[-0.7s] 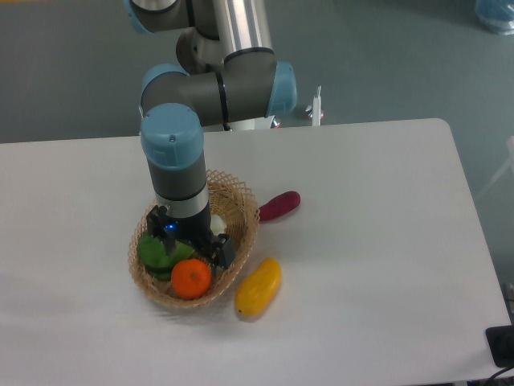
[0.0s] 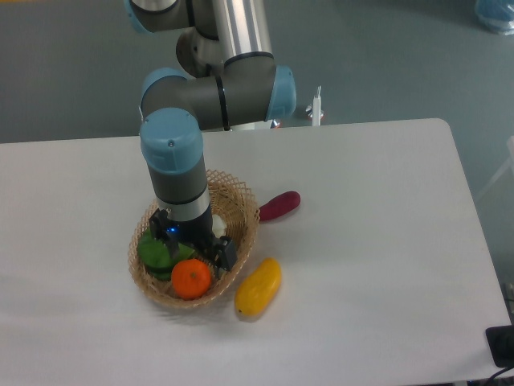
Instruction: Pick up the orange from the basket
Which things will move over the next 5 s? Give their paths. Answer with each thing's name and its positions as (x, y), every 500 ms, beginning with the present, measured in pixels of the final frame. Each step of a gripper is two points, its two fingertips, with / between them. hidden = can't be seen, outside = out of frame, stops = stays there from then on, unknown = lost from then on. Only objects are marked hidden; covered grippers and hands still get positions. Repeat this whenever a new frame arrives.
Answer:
orange: (191, 279) (191, 279) (191, 279) (191, 279) (191, 279) (191, 279) (191, 279) (191, 279) (191, 280) (191, 280) (203, 272)
gripper: (219, 274)/(177, 255) (221, 275)/(181, 257) (220, 274)/(182, 253) (213, 279)/(176, 259) (209, 284)/(172, 264) (210, 286)/(173, 266) (210, 286)/(173, 266) (211, 287)/(174, 267) (208, 286)/(177, 270) (207, 285)/(179, 271) (216, 283)/(186, 268)

